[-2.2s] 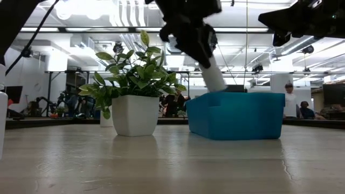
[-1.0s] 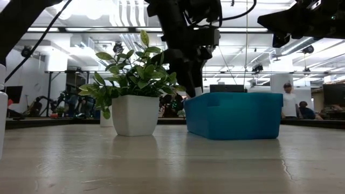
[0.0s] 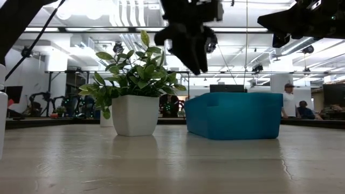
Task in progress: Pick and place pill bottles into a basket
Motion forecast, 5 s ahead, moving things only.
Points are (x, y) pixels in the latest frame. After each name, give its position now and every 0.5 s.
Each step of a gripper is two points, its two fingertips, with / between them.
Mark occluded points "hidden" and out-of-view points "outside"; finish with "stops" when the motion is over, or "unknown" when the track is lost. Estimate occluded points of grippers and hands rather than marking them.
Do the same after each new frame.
robot's left gripper: (205, 69)/(198, 72) (174, 25)/(167, 24) (134, 23)/(125, 21) (116, 64)/(108, 64) (117, 79)/(110, 78) (110, 91)/(104, 91) (115, 90)/(109, 91) (115, 90)/(109, 91) (113, 94)/(108, 96) (112, 95)/(106, 97) (112, 106)/(105, 107)

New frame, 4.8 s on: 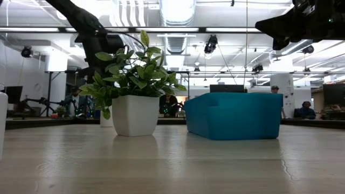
white pill bottle: (107, 115) (107, 115) (107, 115) (111, 109) (116, 99) (132, 73) (160, 53) (182, 49) (190, 60) (198, 72) (204, 81)
robot's left gripper: (113, 98)/(106, 99) (111, 114)/(104, 115) (114, 111)/(108, 112) (114, 111)/(110, 111) (119, 92)/(115, 93) (137, 61)/(131, 60) (165, 47)/(158, 46) (188, 42)/(178, 41) (199, 63)/(191, 64) (208, 64)/(200, 65) (206, 73)/(197, 75)

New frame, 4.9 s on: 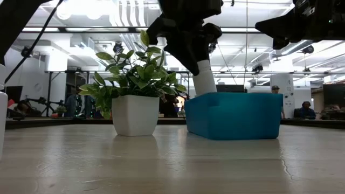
white pill bottle: (204, 81) (205, 86) (204, 92) (206, 91) hidden hidden hidden hidden hidden hidden hidden
robot's left gripper: (207, 71)/(198, 73) (208, 72)/(200, 74) (207, 81)/(198, 83) (210, 80)/(201, 82) (212, 79)/(199, 83) (219, 74)/(208, 78) (219, 67)/(210, 73) (197, 24)/(193, 26) (162, 6)/(163, 2) (156, 7)/(158, 1) (153, 0)/outside
robot's right gripper: (255, 26)/(255, 26) (255, 26)/(255, 26) (255, 26)/(255, 26) (255, 26)/(255, 26) (255, 26)/(255, 26) (255, 26)/(255, 26) (255, 26)/(255, 26) (254, 28)/(254, 28) (247, 31)/(247, 31) (231, 55)/(230, 56) (229, 79)/(212, 81)

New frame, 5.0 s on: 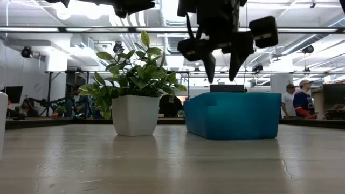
white pill bottle: hidden hidden hidden hidden hidden hidden hidden hidden hidden (208, 80) (200, 64)
robot's left gripper: (153, 0)/outside outside outside outside outside outside outside outside (153, 1)/outside outside (153, 7)/(153, 4)
robot's right gripper: (229, 79)/(212, 81) (230, 97)/(203, 100) (224, 106)/(198, 106) (222, 111)/(195, 110) (229, 118)/(202, 118) (227, 118)/(202, 118) (226, 122)/(205, 121) (221, 119)/(206, 119) (219, 104)/(206, 105) (216, 79)/(204, 81) (211, 59)/(202, 61)

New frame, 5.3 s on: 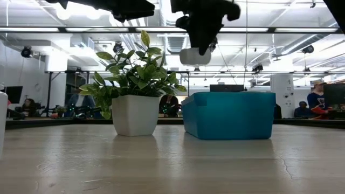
white pill bottle: (195, 57) (181, 43) (174, 27) (171, 24) (164, 15) (163, 15) (162, 14) stops
robot's left gripper: (152, 9)/(153, 5) (156, 14)/(159, 5) (155, 20)/(160, 13) (156, 17)/(161, 10) (156, 18)/(161, 9) (157, 11)/(162, 1) (159, 8)/(161, 2) (158, 14)/(163, 4) stops
robot's right gripper: (202, 55)/(196, 55) (186, 44)/(184, 42) (178, 29)/(177, 25) (176, 27)/(175, 23) (167, 16)/(166, 11) (166, 16)/(166, 11) (166, 16)/(166, 12) (165, 15)/(164, 10) (164, 14)/(164, 10) (164, 15)/(164, 10) (169, 16)/(168, 9)

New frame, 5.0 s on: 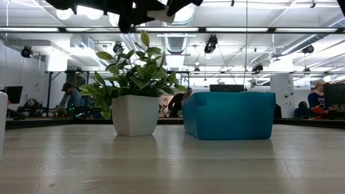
white pill bottle: (160, 13) (163, 17) (174, 36) (182, 37) (189, 40) (195, 55) (202, 68) (203, 81) (200, 86) (200, 92) (199, 100)
robot's left gripper: (160, 12)/(163, 5) (163, 16)/(166, 11) (175, 36)/(176, 32) (185, 33)/(185, 30) (191, 38)/(190, 34) (199, 56)/(199, 53) (204, 69)/(203, 64) (202, 83)/(201, 80) (201, 85)/(200, 82) (202, 95)/(201, 92) (203, 104)/(203, 102)
robot's right gripper: (169, 16)/(168, 9) (199, 17)/(198, 12) (224, 28)/(224, 24) (231, 39)/(233, 37) (234, 18)/(233, 22) (246, 17)/(242, 24) (251, 19)/(247, 26) (251, 21)/(247, 28) (251, 22)/(247, 28) (251, 23)/(247, 29) (251, 26)/(247, 32)

